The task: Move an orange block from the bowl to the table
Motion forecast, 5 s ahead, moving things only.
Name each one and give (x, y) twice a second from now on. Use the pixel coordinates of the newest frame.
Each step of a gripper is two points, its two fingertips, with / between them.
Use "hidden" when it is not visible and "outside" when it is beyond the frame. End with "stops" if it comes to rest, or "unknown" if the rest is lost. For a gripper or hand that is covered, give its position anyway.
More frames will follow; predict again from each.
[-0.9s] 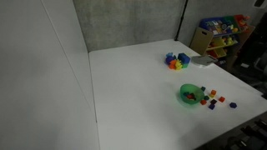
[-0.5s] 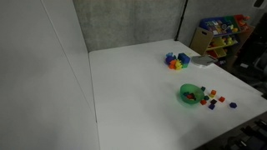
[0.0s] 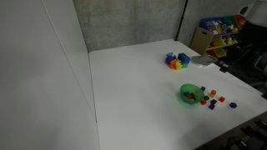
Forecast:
gripper: (234, 65)/(223, 71) (215, 69)/(206, 75) (203, 72)/(197, 80) (201, 72)/(195, 80) (199, 82)/(193, 89) (192, 88)/(187, 94) (186, 90)/(182, 96) (186, 90)/(182, 96) (190, 91)/(185, 97) (192, 97)/(189, 102) (192, 95)/(190, 98)

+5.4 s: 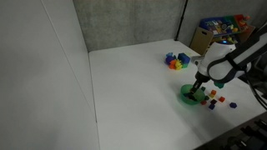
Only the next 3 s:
orange block: (192, 92) (204, 86) (212, 91) (216, 98) stops
gripper: (194, 90)/(192, 93) (205, 84)/(202, 87) (217, 91)/(214, 93) (219, 98)/(216, 101) (218, 97)/(213, 101) (218, 86)/(211, 92) (222, 77)/(213, 82)

